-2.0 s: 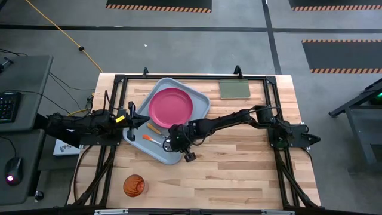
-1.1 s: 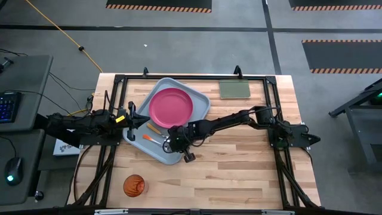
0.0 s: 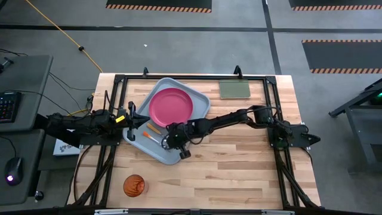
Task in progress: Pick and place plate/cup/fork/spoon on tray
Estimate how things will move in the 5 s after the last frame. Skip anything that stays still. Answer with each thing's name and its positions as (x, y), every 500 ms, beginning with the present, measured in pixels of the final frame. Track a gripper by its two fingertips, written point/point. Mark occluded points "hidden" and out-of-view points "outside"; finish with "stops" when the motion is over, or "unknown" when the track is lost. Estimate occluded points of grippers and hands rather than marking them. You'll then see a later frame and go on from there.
right gripper: (165, 142)/(162, 146) (165, 143)/(163, 147) (165, 142)/(163, 146) (164, 141)/(162, 145) (177, 138)/(176, 143) (192, 135)/(193, 140) (181, 151)/(182, 154) (161, 169)/(166, 177) (145, 181)/(154, 191) (137, 186)/(146, 196) (137, 187)/(144, 199)

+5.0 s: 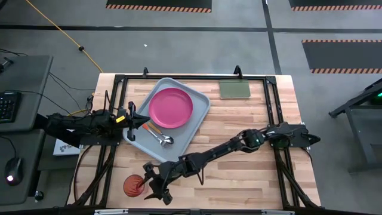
translucent orange cup: (134, 186) (136, 184) (139, 181) (131, 179) (126, 170) (122, 167) (122, 167) (124, 169) (126, 170) (130, 173) (147, 173)
right gripper: (137, 187)/(144, 199) (139, 183)/(144, 194) (146, 177)/(150, 187) (150, 172)/(152, 184) (144, 163)/(146, 173) (138, 152)/(139, 163) (135, 149)/(137, 160) (136, 151)/(138, 162) (138, 155)/(140, 165) (140, 169)/(143, 177) (152, 170)/(155, 175)

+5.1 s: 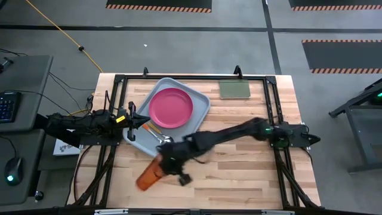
translucent orange cup: (152, 173) hidden hidden hidden (199, 89) (208, 100) (207, 101) (206, 101) (205, 101) (203, 101) (200, 102)
right gripper: (155, 170)/(158, 174) (169, 143)/(171, 148) (184, 117)/(185, 121) (194, 96)/(195, 100) (198, 88)/(201, 92) (208, 97)/(209, 102) (207, 98)/(209, 102) (206, 98)/(208, 103) (206, 98)/(207, 103) (204, 98)/(205, 103) (201, 99)/(202, 104)

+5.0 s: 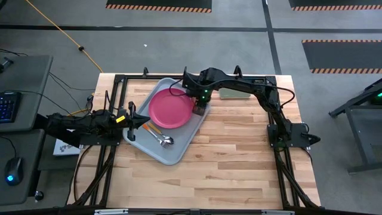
right gripper: (201, 99)/(202, 104) (200, 97)/(202, 106) (200, 91)/(204, 100) (202, 87)/(201, 94) (204, 88)/(204, 96) (206, 89)/(207, 97) (214, 92)/(214, 99) (223, 94)/(223, 101) (232, 97)/(231, 103) (235, 103)/(234, 109) (239, 106)/(238, 111)

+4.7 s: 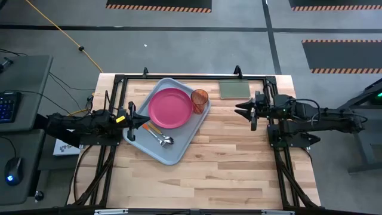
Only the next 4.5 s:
right gripper: (235, 106)/(234, 111) (242, 106)/(241, 112) (241, 109)/(240, 114) (240, 111)/(240, 116) (239, 113)/(239, 118) (239, 115)/(239, 120) (238, 117)/(238, 122) (236, 120)/(236, 125) stops

